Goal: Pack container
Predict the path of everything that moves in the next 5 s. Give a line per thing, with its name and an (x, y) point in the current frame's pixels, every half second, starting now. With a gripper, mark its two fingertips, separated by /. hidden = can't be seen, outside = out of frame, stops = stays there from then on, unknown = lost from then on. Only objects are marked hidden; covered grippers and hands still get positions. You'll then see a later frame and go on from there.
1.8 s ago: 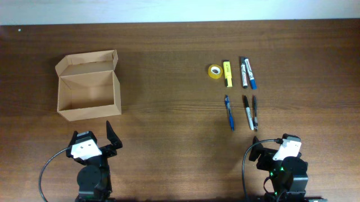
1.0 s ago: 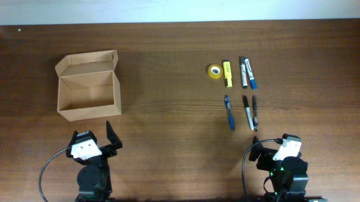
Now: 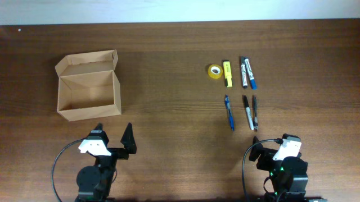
open cardboard box: (88, 86) (88, 86) (88, 86) (88, 86) (89, 88) (97, 89) (151, 74) (160, 74) (157, 77) (154, 76) (151, 76)
robot's left gripper: (103, 125)/(130, 124) (84, 115)/(116, 108) (93, 84)/(125, 79) (103, 81)/(127, 77) (117, 89)/(118, 89) (127, 85)/(127, 85) (185, 74)/(185, 74) (197, 84)/(198, 84) (177, 72)/(178, 72) (176, 77)/(180, 76) (166, 76)/(187, 74)

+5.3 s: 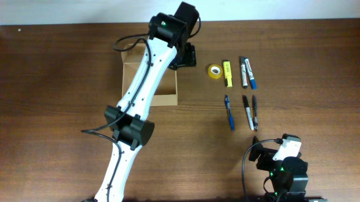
robot's left gripper: (164, 64)/(189, 62) (155, 48)/(187, 49) (71, 100)/(112, 93) (60, 133)/(97, 124) (63, 118)/(94, 109) (67, 105)/(94, 96) stops
robot's right gripper: (255, 139)/(282, 143) (255, 139)/(282, 143) (255, 139)/(282, 143) (240, 133)/(265, 128) (241, 101)/(266, 97) (229, 54)/(255, 51) (212, 59)/(238, 52) (204, 72)/(224, 66) (199, 75)/(218, 70) (198, 78)/(213, 74) (208, 77)/(208, 77)

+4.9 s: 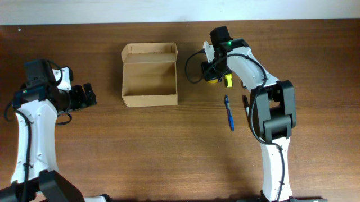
yellow tape roll: (212, 76) (215, 70) (214, 62) hidden hidden hidden (165, 95) stops
robot's right gripper: (207, 77)/(208, 77) (210, 66)/(211, 66) (209, 57)/(209, 57) (179, 61)/(179, 61) (147, 79)/(147, 79) (149, 87)/(149, 87) (155, 92)/(155, 92) (164, 58)/(164, 58) (269, 38)/(269, 38) (243, 66)/(243, 66) (229, 73)/(233, 72)

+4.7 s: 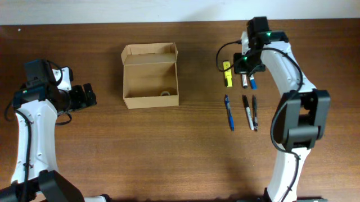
yellow highlighter: (227, 74) (227, 74) (227, 74) (227, 72) (213, 57) (168, 70) (149, 92) (151, 95) stops
robot's right gripper: (239, 71)/(239, 71) (222, 72)/(233, 70) (221, 78)/(234, 75) (227, 77)/(228, 77) (223, 52)/(224, 52) (164, 73)/(165, 72) (156, 95)/(156, 94) (155, 96)/(156, 93) (157, 87)/(162, 76) (235, 26)/(250, 21) (245, 61)/(253, 62)

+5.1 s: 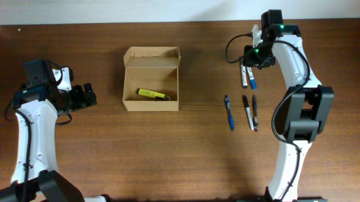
white marker with black cap: (244, 72) (241, 72) (238, 71) (229, 68) (224, 67) (148, 84) (151, 92) hidden hidden hidden hidden
robot's right gripper: (244, 64)/(252, 64) (236, 74)/(244, 73) (237, 74)/(244, 74) (237, 77)/(237, 77) (201, 52)/(201, 51) (155, 78)/(156, 77) (158, 97)/(158, 97) (158, 99)/(161, 88) (179, 42)/(190, 31) (255, 59)/(268, 57) (249, 77)/(262, 76)

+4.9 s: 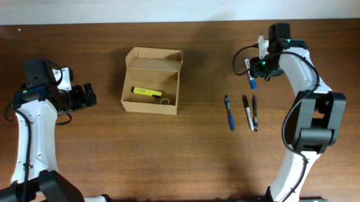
white marker with blue cap: (250, 73) (250, 73) (238, 60) (211, 42) (147, 75) (147, 95) (148, 99) (147, 103) stops
robot's right gripper: (251, 73)/(264, 72) (250, 81)/(253, 81) (249, 80)/(249, 80) (206, 45)/(207, 45) (155, 80)/(155, 80) (159, 97)/(159, 97) (161, 102)/(164, 90) (187, 53)/(198, 39) (242, 67)/(253, 66) (229, 104)/(239, 102) (231, 114)/(232, 114)

